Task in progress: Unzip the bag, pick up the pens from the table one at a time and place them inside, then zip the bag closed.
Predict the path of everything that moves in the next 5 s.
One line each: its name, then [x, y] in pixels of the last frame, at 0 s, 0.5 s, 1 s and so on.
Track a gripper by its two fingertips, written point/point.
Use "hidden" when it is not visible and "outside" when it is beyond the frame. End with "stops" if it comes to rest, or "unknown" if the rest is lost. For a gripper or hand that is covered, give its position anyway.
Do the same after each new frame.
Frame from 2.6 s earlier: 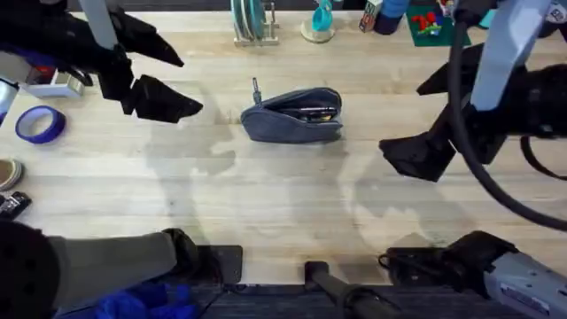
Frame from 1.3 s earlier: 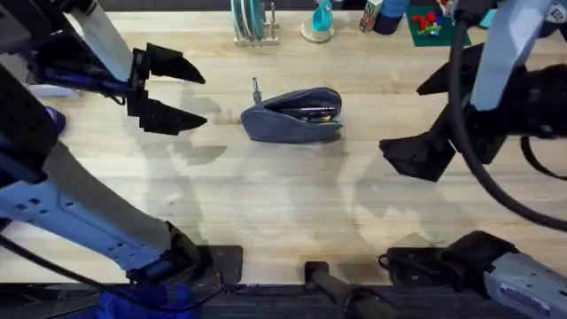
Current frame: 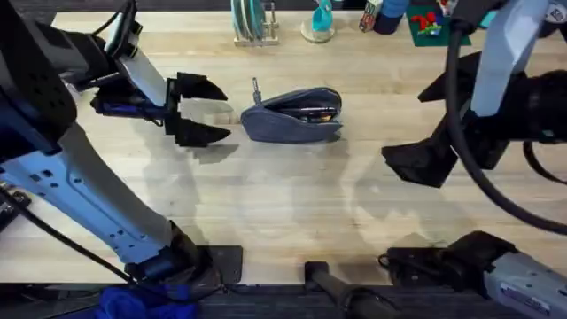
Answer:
robot's right gripper: [385, 145]/[419, 99] [387, 150]/[420, 103] [374, 116]/[418, 81] [338, 107]/[384, 90] [294, 85]/[343, 67] [272, 76]/[322, 62] [261, 85]/[309, 72] [252, 75]/[300, 63] [243, 69]/[290, 58] [243, 83]/[285, 68] [241, 97]/[280, 81]

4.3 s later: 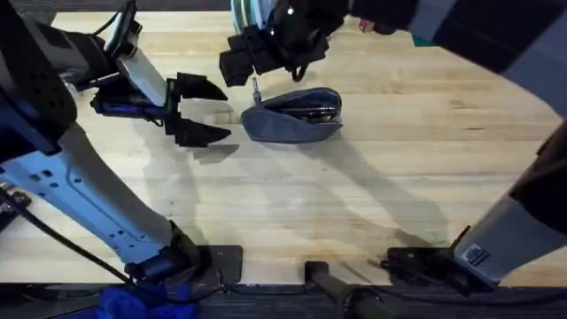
robot's right gripper: [244, 79]/[287, 66] [241, 91]/[281, 75] [241, 97]/[279, 81] [237, 95]/[276, 80] [243, 103]/[278, 91] [241, 106]/[273, 95] [248, 105]/[269, 98] [249, 104]/[267, 98] [255, 102]/[259, 100] [257, 101]/[257, 101] [258, 97]/[258, 97]

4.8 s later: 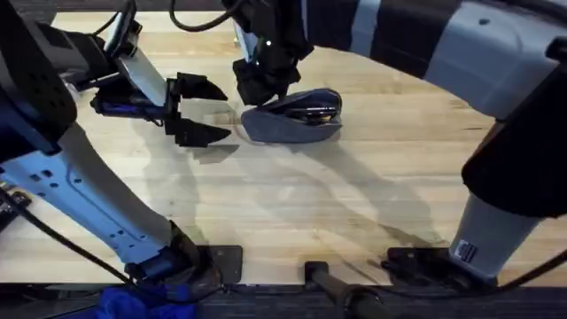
robot's left gripper: [227, 98]/[229, 127] [227, 98]/[229, 127] [227, 98]/[229, 127] [227, 98]/[229, 127] [227, 95]/[229, 124] [233, 96]/[235, 121] [256, 106]/[255, 122] [256, 112]/[256, 112] stops
robot's right gripper: [257, 100]/[257, 100] [259, 95]/[259, 95] [259, 94]/[259, 94] [261, 93]/[261, 93] [261, 93]/[261, 93] [261, 93]/[261, 93] [261, 93]/[261, 93] [261, 94]/[261, 94] [262, 95]/[262, 95] [274, 92]/[275, 92] [289, 91]/[290, 91]

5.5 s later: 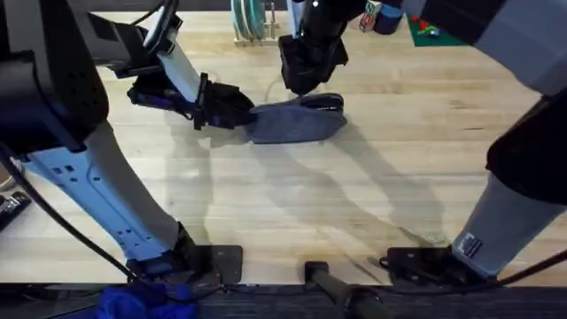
robot's right gripper: [302, 88]/[302, 88] [307, 89]/[307, 89] [307, 88]/[307, 88] [315, 78]/[315, 78] [324, 74]/[324, 74] [331, 77]/[332, 77] [344, 79]/[344, 79] [355, 85]/[356, 85] [347, 88]/[362, 85] [333, 86]/[376, 78] [328, 64]/[373, 59]

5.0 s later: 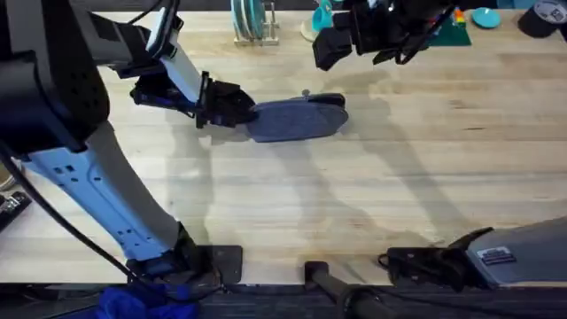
robot's right gripper: [328, 64]/[373, 59] [292, 5]/outside [279, 13]/[327, 4] [279, 35]/[324, 24] [282, 57]/[324, 48] [282, 75]/[321, 68] [284, 86]/[321, 81] [283, 94]/[312, 91] [296, 92]/[304, 91] [300, 91]/[300, 91] [305, 86]/[305, 86]

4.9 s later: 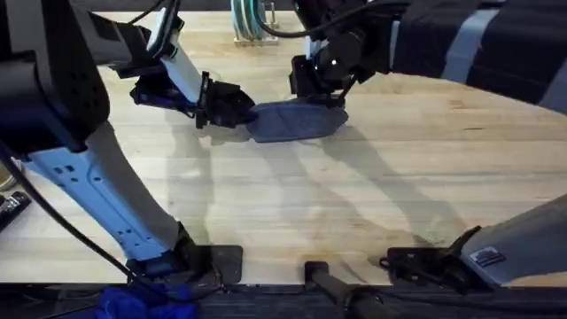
robot's left gripper: [257, 111]/[257, 111] [257, 111]/[257, 111] [257, 111]/[257, 111] [257, 111]/[257, 111] [257, 111]/[257, 111] [257, 111]/[257, 111] [257, 110]/[257, 112] [258, 97]/[256, 130] [258, 97]/[256, 130] [240, 92]/[234, 117] [222, 69]/[224, 100]
robot's right gripper: [304, 88]/[304, 88] [308, 82]/[308, 82] [320, 79]/[320, 79] [357, 80]/[357, 80] [398, 82]/[398, 82] [409, 78]/[409, 78] [393, 70]/[428, 80] [390, 70]/[431, 82] [368, 94]/[416, 95] [376, 90]/[429, 91] [376, 86]/[429, 87]

